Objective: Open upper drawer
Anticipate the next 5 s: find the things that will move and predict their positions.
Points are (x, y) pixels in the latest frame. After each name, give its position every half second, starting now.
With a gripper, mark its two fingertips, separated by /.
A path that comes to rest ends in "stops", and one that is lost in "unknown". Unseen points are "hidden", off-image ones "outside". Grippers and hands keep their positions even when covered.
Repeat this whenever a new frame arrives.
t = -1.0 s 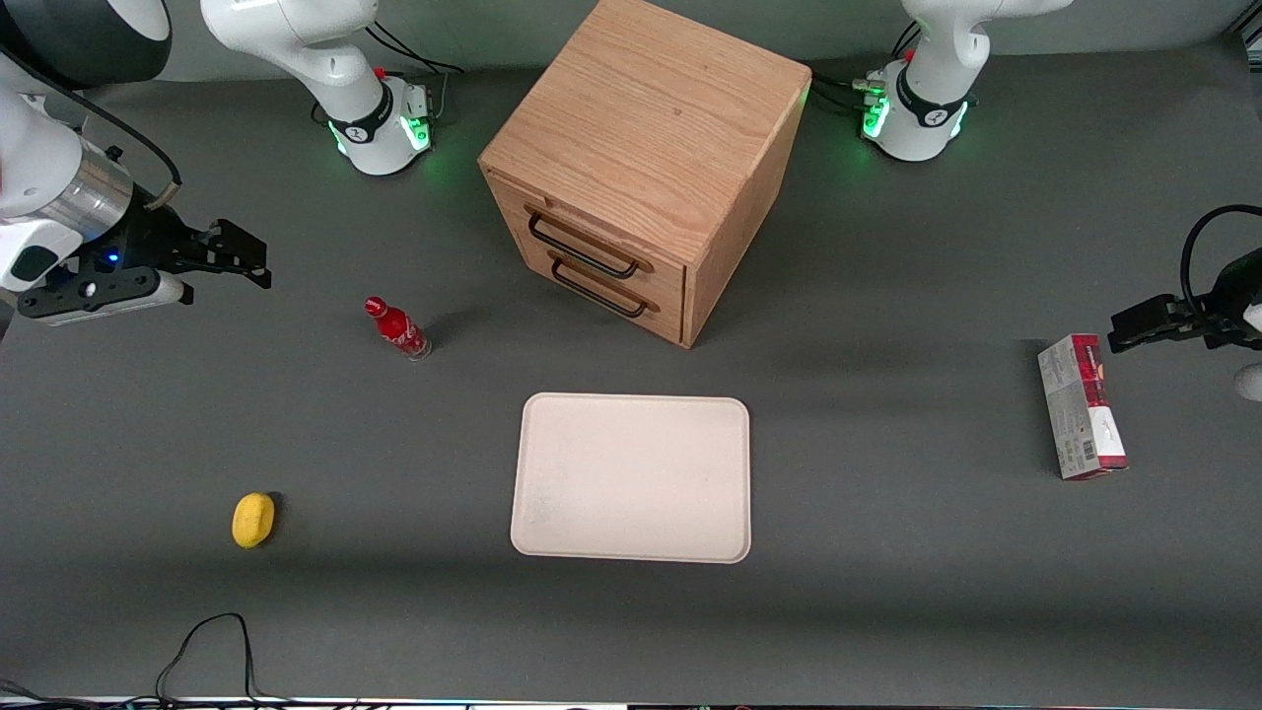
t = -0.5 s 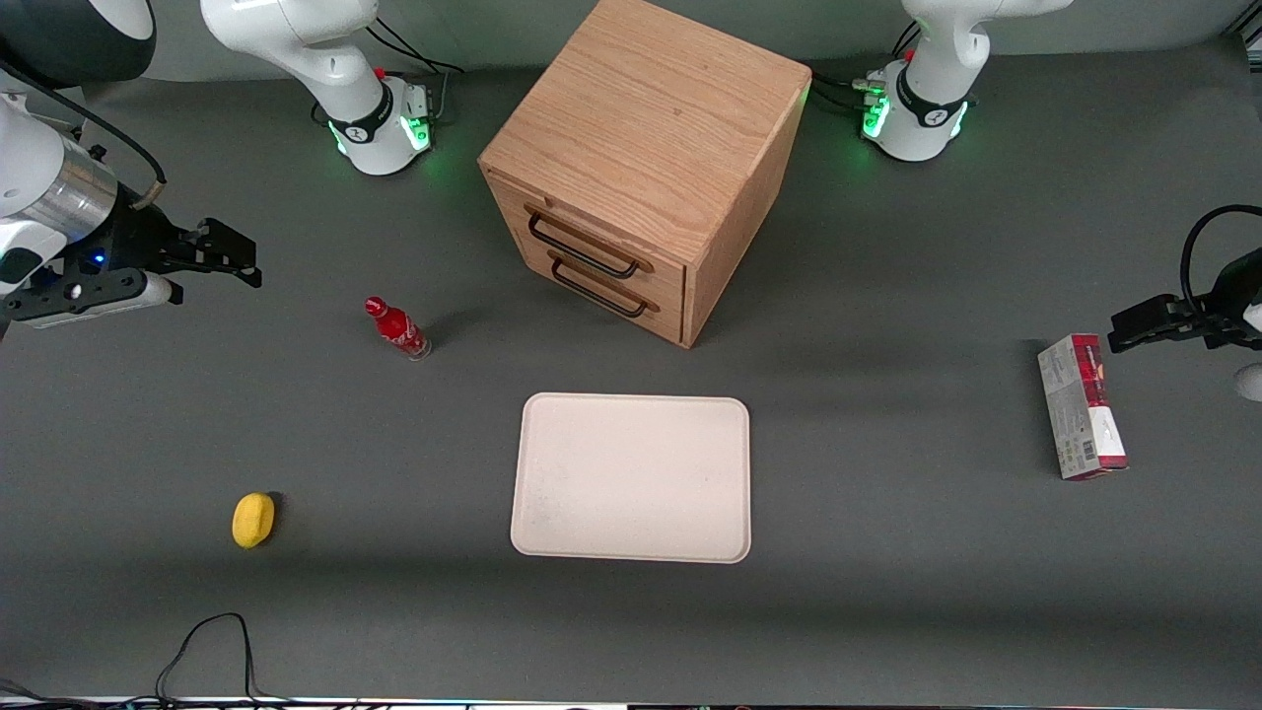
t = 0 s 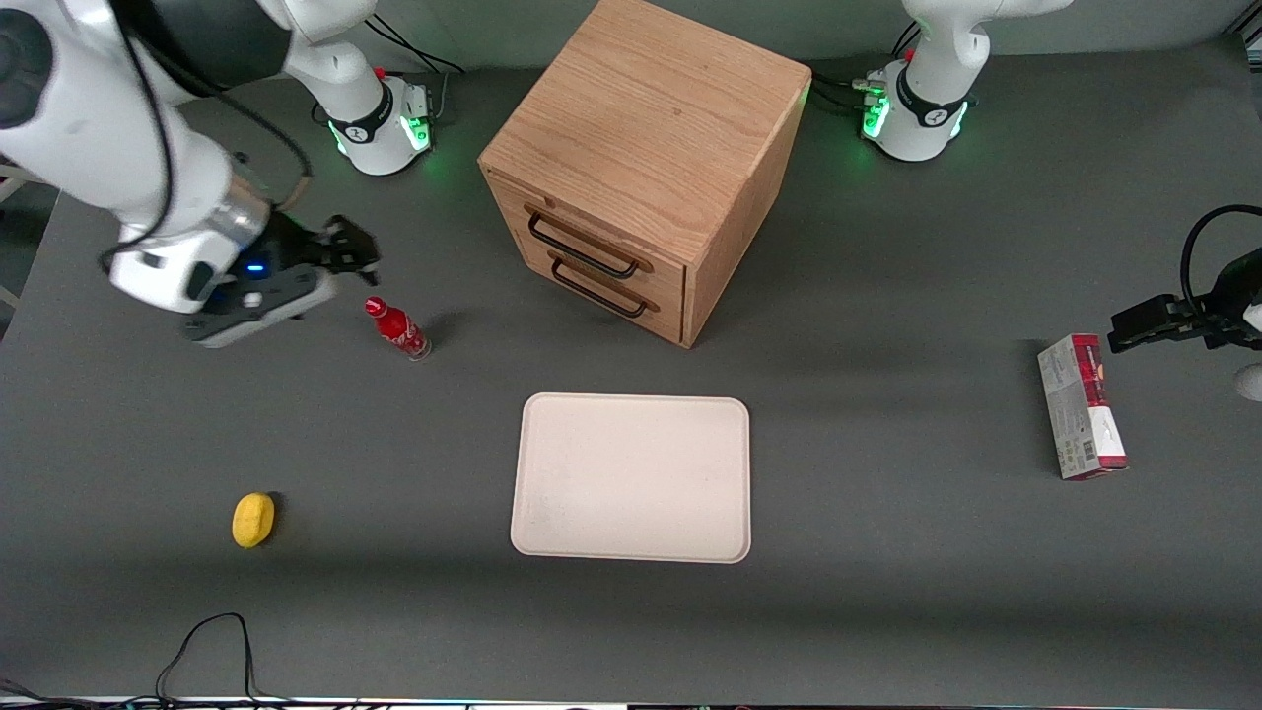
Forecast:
wooden upper drawer with black handle: (631, 179) (631, 179) (631, 179) (631, 179) (631, 179) (631, 179) (631, 179) (631, 179) (630, 181) (624, 190) (616, 201)
gripper: (302, 312)/(372, 280) (441, 327)/(490, 275) (528, 309)/(566, 254) (545, 312)/(579, 259) (547, 311)/(581, 258) (545, 311)/(580, 258) (543, 310)/(578, 258) (545, 302)/(580, 249) (544, 300)/(578, 248) (546, 302)/(580, 252) (536, 328)/(570, 279)

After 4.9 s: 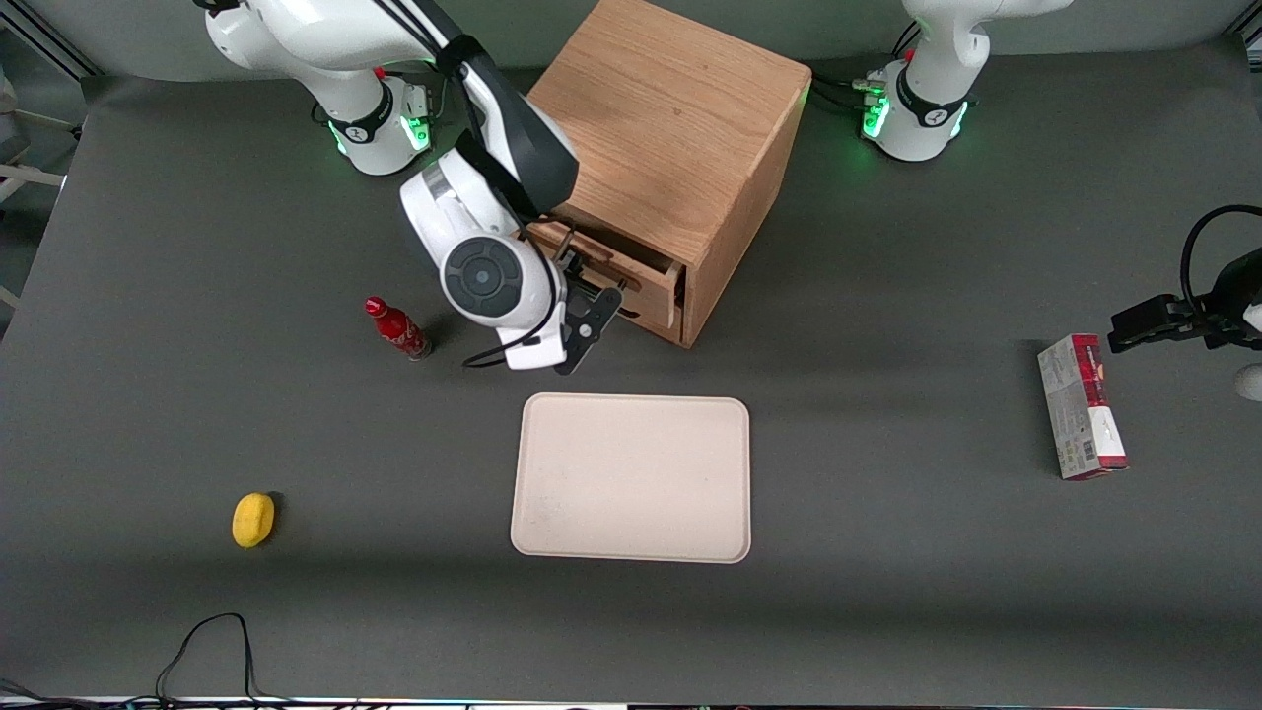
wooden upper drawer with black handle: (619, 197) (600, 226) (580, 256) (568, 275) (556, 294) (546, 310) stops
gripper: (541, 323)/(575, 274) (509, 353)/(545, 304) (485, 385)/(524, 337) (474, 412)/(514, 365) (463, 434)/(506, 388) (439, 450)/(483, 406) (424, 460)/(471, 416) (412, 469)/(461, 423) (322, 427)/(377, 379) (241, 360)/(309, 329) (237, 345)/(304, 329)

